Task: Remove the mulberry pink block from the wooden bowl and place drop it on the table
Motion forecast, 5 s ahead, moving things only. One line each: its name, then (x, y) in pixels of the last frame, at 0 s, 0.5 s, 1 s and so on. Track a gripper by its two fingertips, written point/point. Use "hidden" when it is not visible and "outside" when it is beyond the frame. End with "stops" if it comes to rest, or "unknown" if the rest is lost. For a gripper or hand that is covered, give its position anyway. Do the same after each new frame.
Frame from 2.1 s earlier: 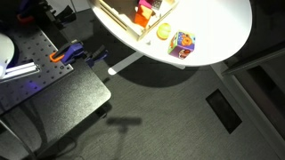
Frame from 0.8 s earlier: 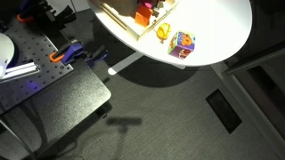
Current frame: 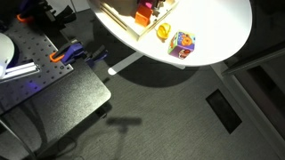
mulberry pink block: (146, 2) (146, 2) (146, 2) (148, 3) (150, 3) (153, 4) (167, 2) (177, 7) (182, 14) stops
black robot gripper: (155, 8)/(138, 1) (155, 8)/(138, 1) (154, 7)/(139, 1) (156, 7)/(141, 1) (157, 6)/(143, 1) (160, 6)/(146, 1) (174, 5)/(161, 0) (185, 9)/(171, 4) (187, 10)/(170, 3) outside outside

